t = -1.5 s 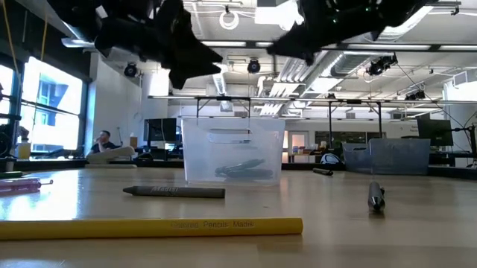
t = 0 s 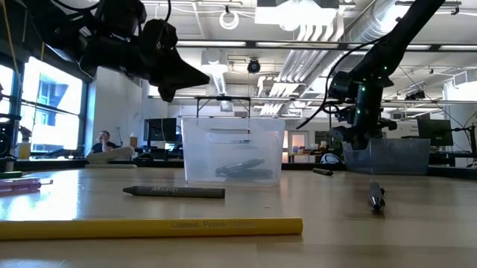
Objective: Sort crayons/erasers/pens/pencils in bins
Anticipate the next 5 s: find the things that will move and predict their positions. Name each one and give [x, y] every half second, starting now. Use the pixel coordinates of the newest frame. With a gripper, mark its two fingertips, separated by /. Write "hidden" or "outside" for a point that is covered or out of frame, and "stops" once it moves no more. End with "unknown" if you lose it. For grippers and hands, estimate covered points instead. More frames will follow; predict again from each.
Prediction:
black pen: [376, 197] [376, 197] [376, 197] [376, 197] [376, 197] [379, 197] [373, 195] [322, 129] [263, 102] [241, 127] [224, 155]
robot's left gripper: [209, 80]/[209, 80] [207, 83]/[207, 83] [197, 80]/[197, 80] [197, 80]/[197, 80] [196, 81]/[196, 81] [196, 76]/[196, 76] stops
robot's right gripper: [357, 158]/[361, 157] [346, 132]/[348, 131] [335, 117]/[335, 117] [376, 111]/[375, 112] [394, 128]/[367, 133] [404, 187]/[365, 179] [388, 199]/[375, 197] [367, 150]/[363, 149] [254, 93]/[252, 92] [252, 135]/[250, 134] [249, 138]/[242, 133]

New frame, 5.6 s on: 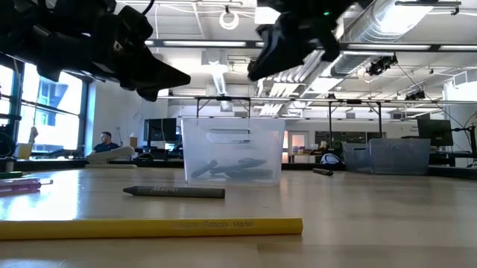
yellow colored pencil: [145, 229] [145, 229] [145, 229] [145, 229] [145, 229] [145, 229] [147, 229] [151, 226] [156, 218] [162, 202] [171, 182]
robot's left gripper: [192, 80]/[192, 80] [190, 53]/[190, 53] outside outside [71, 96]/[27, 77] outside [3, 223]/outside outside [38, 212]/[38, 212] [64, 195]/[64, 195] [83, 178]/[83, 178]
robot's right gripper: [252, 79]/[252, 78] [300, 48]/[300, 48] [304, 45]/[304, 45] [300, 40]/[300, 40] [301, 41]/[301, 41] [301, 40]/[301, 40] [301, 40]/[301, 40] [301, 42]/[301, 42] [348, 61]/[337, 70] [353, 121]/[327, 132] [323, 164]/[300, 163]

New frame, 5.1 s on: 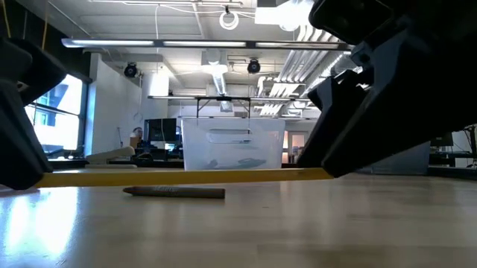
yellow colored pencil: [173, 178] [183, 164] [186, 165] [209, 131] [231, 97] [240, 132] [244, 141] [246, 142] [246, 142] hidden hidden
robot's left gripper: [86, 176]/[85, 176] [108, 165]/[108, 165] [115, 165]/[115, 165] [137, 48]/[127, 36] [132, 32]/[131, 31] [165, 34]/[165, 34] [181, 42]/[181, 42] [192, 42]/[192, 42] [192, 41]/[192, 41] [192, 41]/[192, 41] [191, 67]/[191, 67]
robot's right gripper: [328, 170]/[304, 168] [330, 176]/[309, 173] [326, 177]/[324, 177] [325, 177]/[324, 176] [289, 104]/[289, 105] [275, 124]/[276, 124] [275, 136]/[275, 136] [277, 140]/[277, 140] [265, 139]/[265, 139] [266, 145]/[268, 145] [272, 130]/[273, 130]

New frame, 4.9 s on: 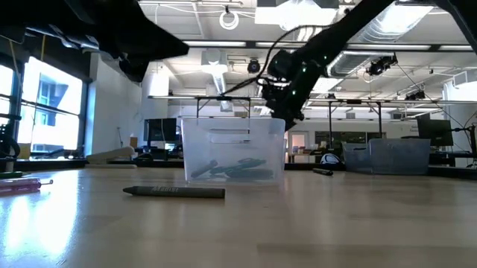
green colored pencil: [10, 175] [10, 175] [10, 175] [10, 175] [10, 175] [10, 175] [10, 175] [10, 175] [10, 175] [27, 178] [47, 135]
robot's left gripper: [192, 55]/[192, 55] [189, 77]/[189, 77] [188, 80]/[188, 80] [175, 75]/[175, 75] [106, 63]/[106, 63] outside outside outside outside outside outside
robot's right gripper: [269, 139]/[271, 139] [299, 142]/[299, 142] [284, 143]/[284, 143] [278, 124]/[278, 124] [304, 80]/[304, 80] [309, 54]/[309, 54] [311, 54]/[311, 54] [312, 52]/[312, 52] [312, 51]/[312, 51] [311, 51]/[311, 51] [313, 56]/[313, 56]

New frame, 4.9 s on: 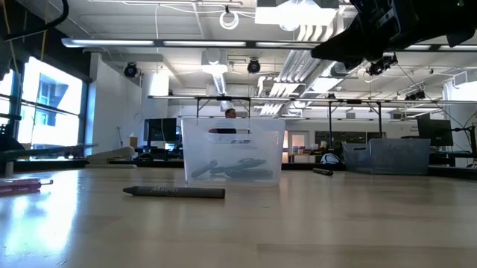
green colored pencil: [42, 152] [66, 66] hidden hidden hidden hidden hidden [450, 207] [454, 208] [411, 211] [318, 210]
robot's left gripper: outside [25, 102]/[25, 101] [113, 5]/[113, 5] outside outside outside [122, 36]/[122, 36] [114, 68]/[114, 68] [114, 66]/[114, 66] [115, 60]/[115, 60] [125, 27]/[122, 20]
robot's right gripper: [312, 54]/[312, 54] [306, 51]/[306, 51] [286, 18]/[286, 18] outside outside outside [277, 57]/[276, 58] [443, 129]/[406, 130] [472, 194]/[422, 185] [460, 216]/[445, 213] [389, 214]/[388, 213]

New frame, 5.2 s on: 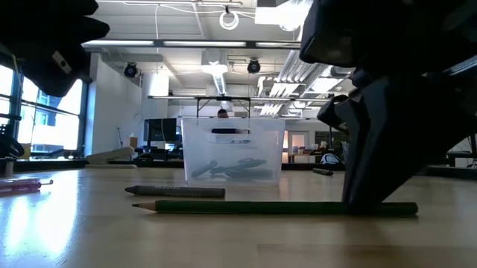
green colored pencil: [276, 208] [267, 160] [258, 111] [250, 73] hidden hidden hidden hidden [227, 28] [226, 80] [224, 131]
robot's left gripper: [121, 41]/[113, 27] [120, 46]/[106, 18] [121, 47]/[109, 19] [138, 26]/outside outside outside outside outside [220, 1]/[220, 1] [231, 67]/[231, 67] [235, 112]/[235, 112]
robot's right gripper: [351, 208]/[350, 208] [347, 205]/[346, 205] [333, 136]/[333, 136] [284, 68]/[284, 68] outside outside outside outside/[250, 7] [299, 32]/[298, 35] [305, 29]/[305, 29] [299, 44]/[299, 44]

